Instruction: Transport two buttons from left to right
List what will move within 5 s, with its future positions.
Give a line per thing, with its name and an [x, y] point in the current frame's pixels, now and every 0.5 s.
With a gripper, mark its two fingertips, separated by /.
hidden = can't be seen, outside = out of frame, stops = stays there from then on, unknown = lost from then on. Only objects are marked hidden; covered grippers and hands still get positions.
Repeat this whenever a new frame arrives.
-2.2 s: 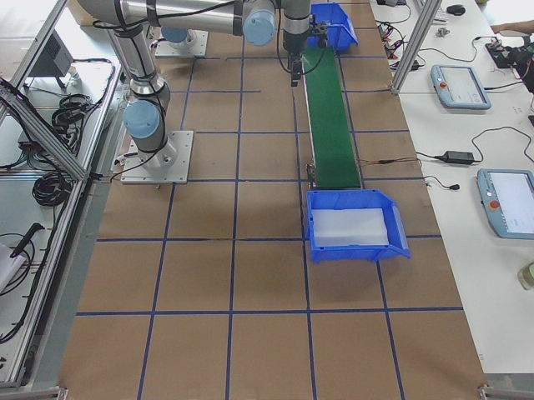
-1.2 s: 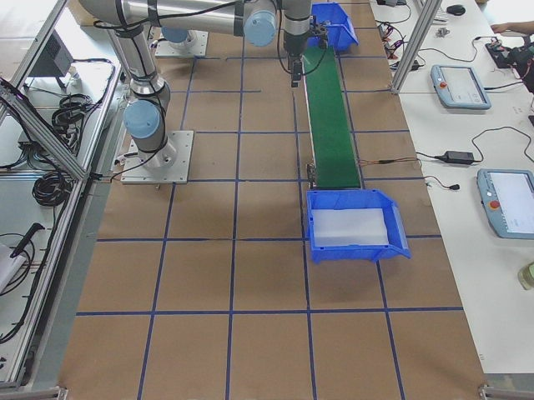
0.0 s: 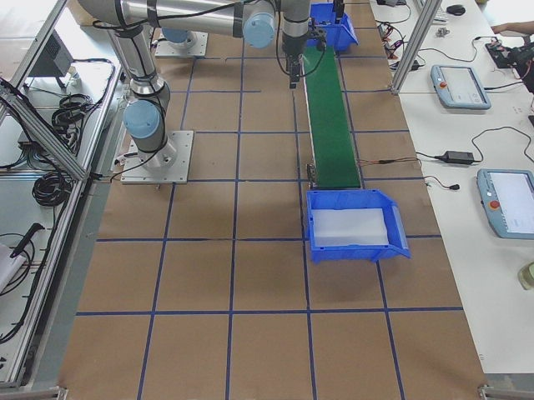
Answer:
robot's left gripper: [331, 16]/[333, 26] [326, 14]/[328, 24] [324, 17]/[326, 27] [322, 21]/[324, 31] [324, 24]/[325, 29] [324, 8]/[325, 12] outside/[320, 1] [325, 24]/[327, 29] [330, 51]/[331, 57] [327, 43]/[331, 55] [327, 12]/[330, 25]

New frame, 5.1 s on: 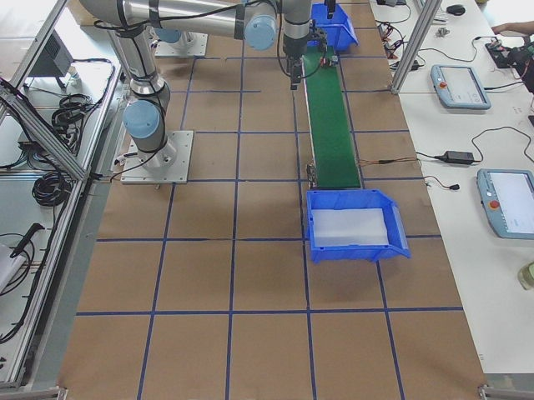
red-capped push button: [330, 62] [330, 64] [330, 65] [330, 67] [330, 69] [330, 70] [331, 73] [331, 75] [331, 77] [332, 79] [332, 81]
robot's left gripper: [326, 8]/[330, 20] outside/[329, 8] [328, 7]/[332, 17] [331, 17]/[333, 27] [333, 19]/[334, 29] [332, 16]/[333, 25] [329, 21]/[331, 30] [328, 24]/[329, 33] [326, 27]/[327, 35] [324, 30]/[325, 38] [330, 28]/[330, 33]

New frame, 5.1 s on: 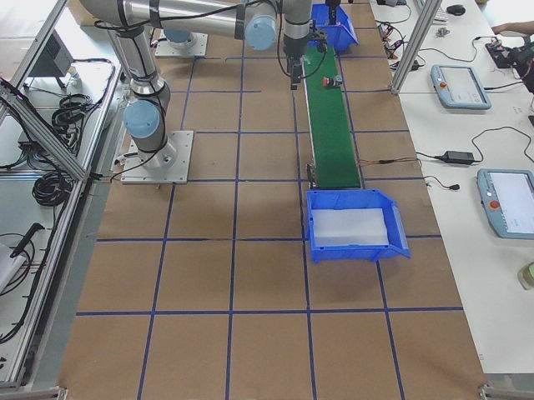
red-capped push button: [332, 82] [333, 84] [333, 86] [334, 88] [334, 90] [334, 92] [335, 94] [335, 97] [336, 100] [336, 102] [336, 106]
robot's left gripper: [331, 27]/[331, 31] [330, 9]/[331, 14] [330, 1]/[331, 5] [331, 22]/[332, 27] [329, 40]/[330, 45] [327, 45]/[328, 50] [327, 38]/[329, 48] [326, 24]/[328, 38] outside/[315, 8] outside outside
robot's right gripper: [290, 73]/[294, 89] [292, 73]/[295, 89] [293, 71]/[297, 87] [295, 64]/[299, 81] [297, 67]/[301, 83] [311, 75]/[314, 92] [327, 79]/[331, 95] [337, 84]/[342, 99] [342, 88]/[347, 102] [342, 94]/[346, 104] [343, 98]/[347, 105]

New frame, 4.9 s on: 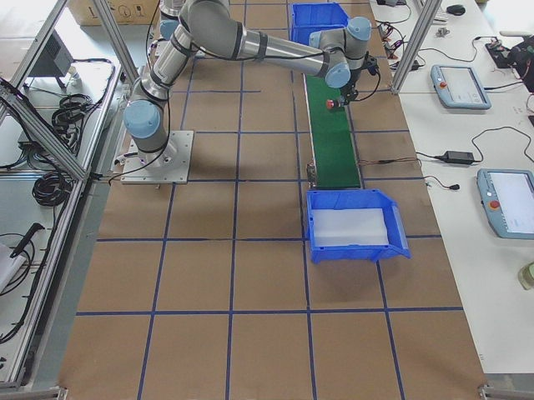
red-capped push button: [336, 103] [337, 122] [337, 140] [335, 165] [327, 204] [328, 215] [330, 221] [331, 225] stops
yellow-capped push button: hidden hidden hidden hidden [330, 68] [330, 70] [330, 72] [330, 73] [331, 76] stops
robot's right gripper: [343, 97]/[346, 104] [349, 108]/[353, 115] [348, 132]/[353, 140] [338, 171]/[345, 180] [332, 199]/[338, 209] [334, 209]/[341, 219] [335, 213]/[341, 222] [337, 218]/[343, 227] [338, 219]/[344, 229] [337, 212]/[347, 230] [342, 206]/[353, 224]

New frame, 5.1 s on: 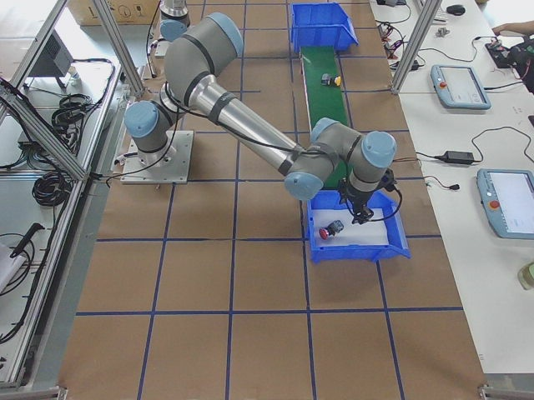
yellow-capped push button: [331, 80] hidden hidden hidden [332, 90] [333, 92] [333, 94] [334, 96] [334, 98] [335, 100] [336, 103]
robot's right gripper: [343, 204]/[355, 222] [352, 168]/[366, 184] [352, 122]/[363, 139] [342, 102]/[344, 120] [339, 88]/[341, 104] [337, 84]/[337, 100] [338, 84]/[337, 100] [338, 85]/[337, 100] [337, 87]/[336, 102] [335, 89]/[335, 104] [333, 95]/[333, 105]

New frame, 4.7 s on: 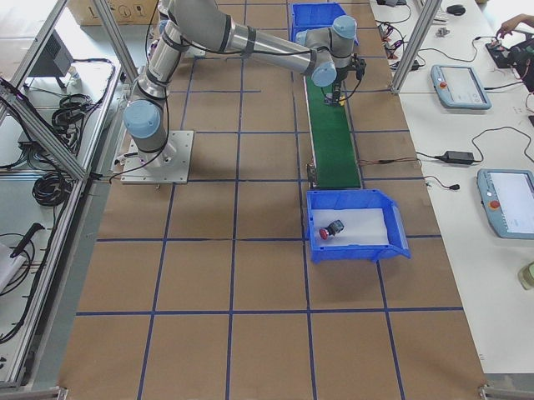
yellow-capped push button: [335, 101] [336, 104] [338, 106] [341, 115] [347, 140] [354, 165] [358, 191] [359, 218] [363, 226] [367, 229] [369, 231]
robot's right gripper: [335, 91]/[334, 104] [332, 96]/[333, 106] [334, 100]/[335, 108] [341, 115]/[343, 123] [347, 136]/[352, 145] [353, 174]/[361, 184] [354, 203]/[362, 213] [356, 216]/[363, 226] [358, 222]/[366, 232] [363, 225]/[371, 234] [364, 226]/[371, 236]

